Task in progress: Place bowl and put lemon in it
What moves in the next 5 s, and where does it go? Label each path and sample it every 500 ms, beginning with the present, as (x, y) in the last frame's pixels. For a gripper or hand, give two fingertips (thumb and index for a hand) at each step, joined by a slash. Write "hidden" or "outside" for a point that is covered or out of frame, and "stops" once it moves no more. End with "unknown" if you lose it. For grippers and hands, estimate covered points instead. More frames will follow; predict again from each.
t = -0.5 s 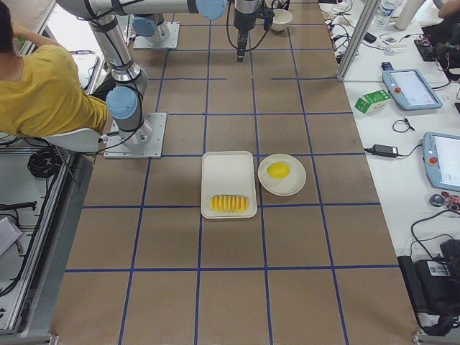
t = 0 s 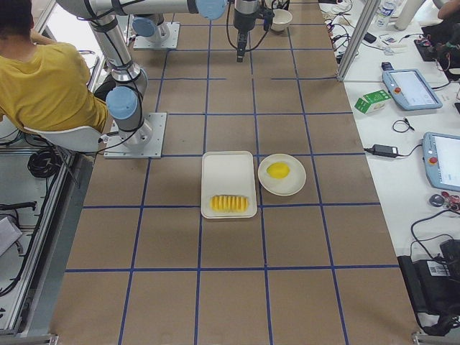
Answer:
yellow lemon: (278, 170) (278, 170) (278, 170) (278, 170) (278, 170) (277, 170) (274, 169) (271, 156) (267, 128) (263, 100) (261, 81)
small white bowl: (280, 20) (280, 20) (280, 20) (280, 20) (280, 20) (279, 20) (279, 20) (276, 27) (268, 44) (261, 61) (258, 68)
left gripper: (240, 62)/(240, 57) (247, 76)/(248, 71) (255, 93)/(255, 87) (267, 126)/(267, 119) (280, 160)/(279, 152) (284, 174)/(283, 165) (282, 176)/(281, 166) (279, 165)/(278, 155) (274, 136)/(274, 127) (269, 108)/(269, 99) (266, 89)/(266, 80)
person's hand: outside outside (39, 45)/(42, 38) (47, 45)/(51, 39) (55, 46)/(59, 39) outside outside outside outside outside outside

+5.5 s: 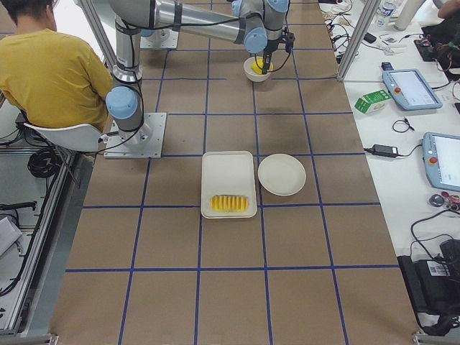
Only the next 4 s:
left gripper: (264, 74)/(264, 66) (263, 74)/(263, 66) (262, 74)/(262, 67) (261, 73)/(261, 66) (259, 70)/(259, 64) (256, 67)/(256, 61) (248, 65)/(248, 59) (243, 64)/(243, 59) (242, 65)/(242, 60)

